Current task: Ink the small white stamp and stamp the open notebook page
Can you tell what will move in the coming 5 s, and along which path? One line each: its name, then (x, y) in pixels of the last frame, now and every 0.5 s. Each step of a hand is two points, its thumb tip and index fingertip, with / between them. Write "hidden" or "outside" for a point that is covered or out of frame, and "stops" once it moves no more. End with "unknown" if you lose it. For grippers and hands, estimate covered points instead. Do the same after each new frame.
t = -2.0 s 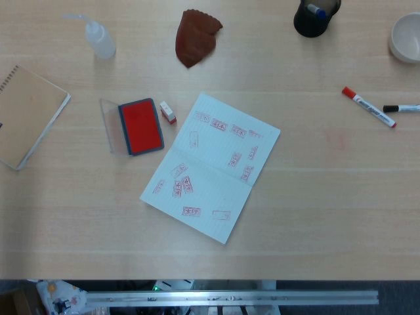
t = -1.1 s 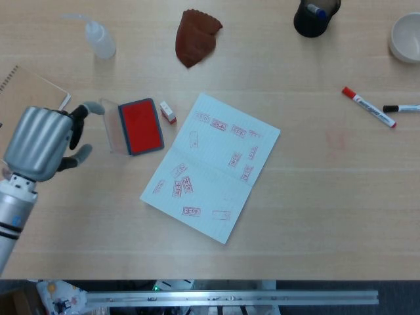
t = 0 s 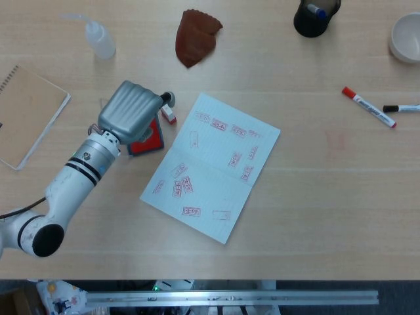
five-fingered robot hand: (151, 131)/(172, 104) (157, 122)/(174, 102) (163, 118)/(178, 104) (166, 118)/(180, 106) (167, 119)/(179, 108) (165, 116)/(175, 108) stops

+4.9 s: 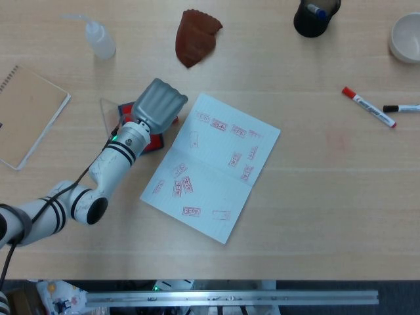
five-fingered robot hand: (165, 115)/(175, 108) (162, 112)/(173, 105) (147, 117)/(158, 109) (137, 119)/(148, 111) (137, 117)/(148, 109) (139, 118)/(151, 110) (172, 153)/(184, 145) (192, 173)/(204, 167) (193, 178)/(204, 172) (192, 179)/(203, 173) (193, 176)/(205, 170)

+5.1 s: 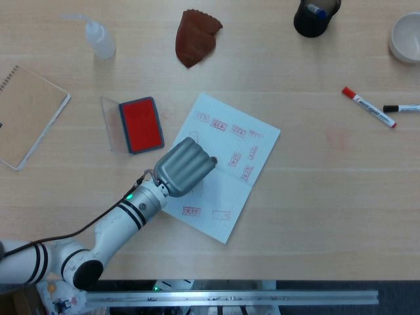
small white stamp with red base: hidden hidden hidden hidden hidden hidden hidden hidden (131, 169) (123, 175) (121, 171)
five-fingered robot hand: (194, 175)/(205, 169) (201, 189)/(213, 184) (199, 194)/(211, 188) (200, 192)/(211, 187) (199, 191)/(210, 185) (195, 180)/(207, 173) (182, 170)/(195, 163) (162, 168)/(174, 161) (126, 174)/(137, 167) (117, 179)/(129, 171) (115, 175)/(125, 167)

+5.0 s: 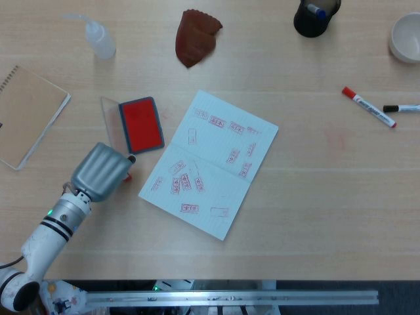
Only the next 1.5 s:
five-fingered robot hand: (115, 175)/(125, 167) (102, 173)/(117, 158) (52, 162)/(63, 136) (1, 154)/(1, 122)

